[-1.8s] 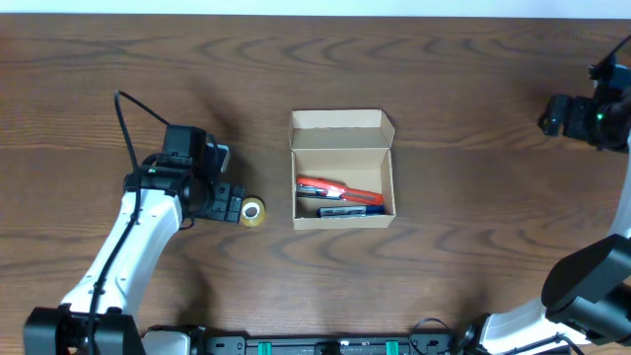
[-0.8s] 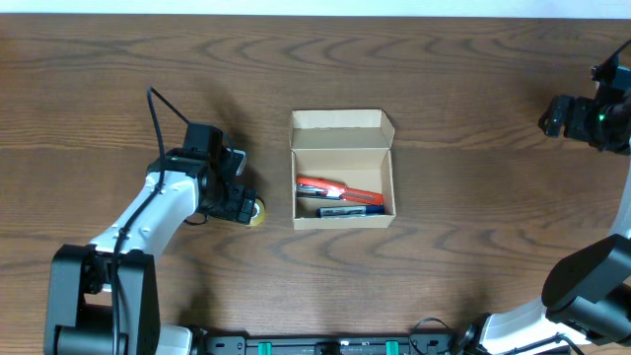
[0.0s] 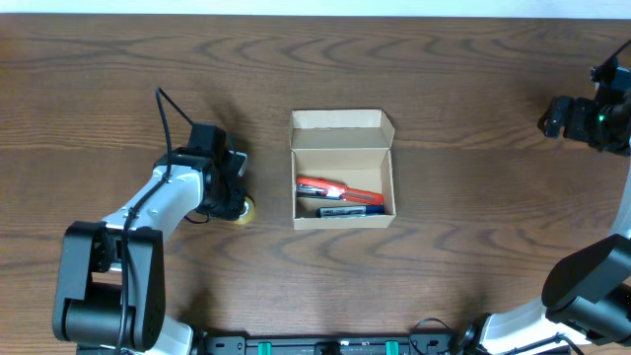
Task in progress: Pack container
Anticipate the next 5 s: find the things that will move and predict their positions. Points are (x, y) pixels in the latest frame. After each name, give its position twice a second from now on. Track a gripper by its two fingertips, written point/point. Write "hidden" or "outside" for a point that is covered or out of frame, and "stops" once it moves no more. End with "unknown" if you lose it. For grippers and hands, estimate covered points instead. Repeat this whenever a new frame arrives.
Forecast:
yellow tape roll: (243, 210) (241, 212) (276, 158) (332, 169) (339, 192) (332, 203) stops
robot's left gripper: (231, 206)/(241, 209) (235, 211)/(236, 211) (266, 114)/(268, 115) (343, 164)/(343, 166) (345, 184)/(345, 186) (336, 178)/(335, 209) (331, 142)/(336, 188) (246, 94)/(272, 118) (242, 134)/(243, 134) (256, 150)/(257, 150) (263, 156)/(264, 156)
robot's right gripper: (544, 122)/(595, 136) (543, 122)/(595, 136) (543, 122)/(594, 136) (543, 122)/(594, 136) (543, 122)/(594, 136) (543, 122)/(594, 135) (541, 118)/(591, 131) (530, 87)/(546, 91) (449, 118)/(449, 118) (411, 149)/(411, 149) (400, 151)/(400, 151)

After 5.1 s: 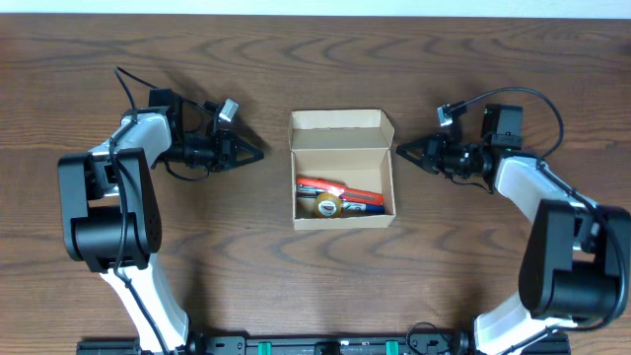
cardboard box with hinged lid: (342, 170) (342, 170) (342, 170) (342, 169) (343, 167) (343, 164) (347, 155) (352, 150) stops
robot's left gripper: (264, 156)/(264, 156) (273, 149)/(273, 149) (281, 140)/(281, 140) (284, 140)/(284, 140) (293, 144)/(293, 144) (301, 140)/(301, 140) (303, 127)/(303, 127) (311, 113)/(311, 113) (310, 97)/(310, 97) (304, 115)/(304, 115) (296, 128)/(296, 129)
robot's right gripper: (399, 150)/(399, 150) (390, 159)/(390, 159) (387, 152)/(387, 152) (384, 151)/(384, 151) (384, 149)/(384, 149) (385, 141)/(385, 141) (384, 135)/(384, 135) (380, 131)/(380, 131) stops

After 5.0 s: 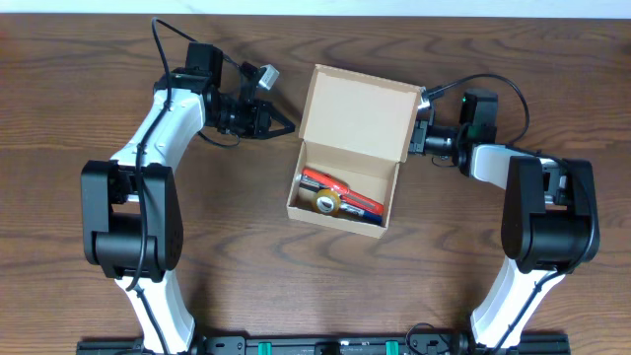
cardboard box with hinged lid: (353, 150) (350, 155) (340, 173) (337, 184) stops
robot's left gripper: (296, 128)/(296, 129) (291, 130)/(291, 130) (265, 122)/(266, 122) (264, 123)/(265, 124) (264, 124)/(265, 125) (264, 126)/(265, 126) (259, 131)/(260, 131) (219, 128)/(220, 128) (215, 140)/(216, 140) stops
robot's right gripper: (376, 133)/(376, 133) (372, 125)/(372, 125) (354, 122)/(354, 122) (350, 121)/(350, 121) (362, 115)/(362, 114) (394, 113)/(395, 113) (431, 129)/(439, 130) (418, 95)/(419, 94) (356, 128)/(356, 128) (339, 171)/(339, 171) (344, 195)/(344, 195)

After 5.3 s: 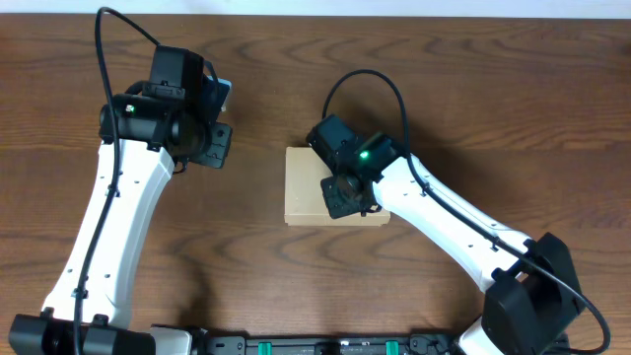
robot's left gripper: (214, 141)/(215, 142) (213, 140)/(214, 140) (135, 117)/(174, 120) (138, 156)/(183, 157) (148, 204)/(198, 199) (167, 192)/(216, 198) stops
robot's right gripper: (347, 203)/(347, 203) (345, 175)/(351, 175) (434, 106)/(484, 111) (453, 150)/(505, 157) (450, 212)/(500, 221) (451, 214)/(501, 223) (451, 214)/(501, 223) (449, 211)/(500, 218) (448, 201)/(508, 192) (431, 201)/(486, 190) (430, 204)/(483, 194)

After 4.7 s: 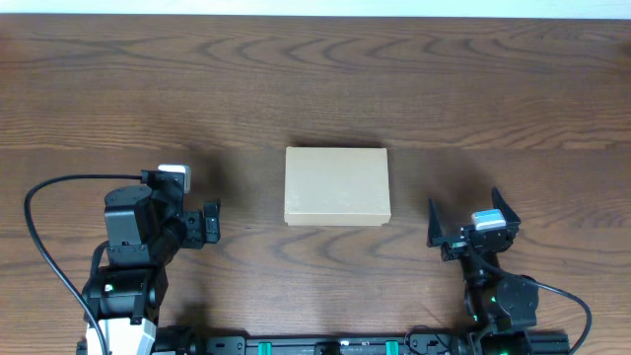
robot's left gripper: (170, 193)/(218, 201) (170, 193)/(218, 201) (170, 193)/(218, 201) (170, 193)/(218, 201) (170, 193)/(218, 201) (170, 193)/(218, 201) (165, 207)/(215, 216) (164, 192)/(216, 204) (145, 197)/(199, 198) (133, 202)/(187, 198) (140, 201)/(193, 199)
robot's right gripper: (431, 200)/(486, 191) (430, 204)/(483, 194) (432, 203)/(486, 194) (451, 196)/(505, 198) stops

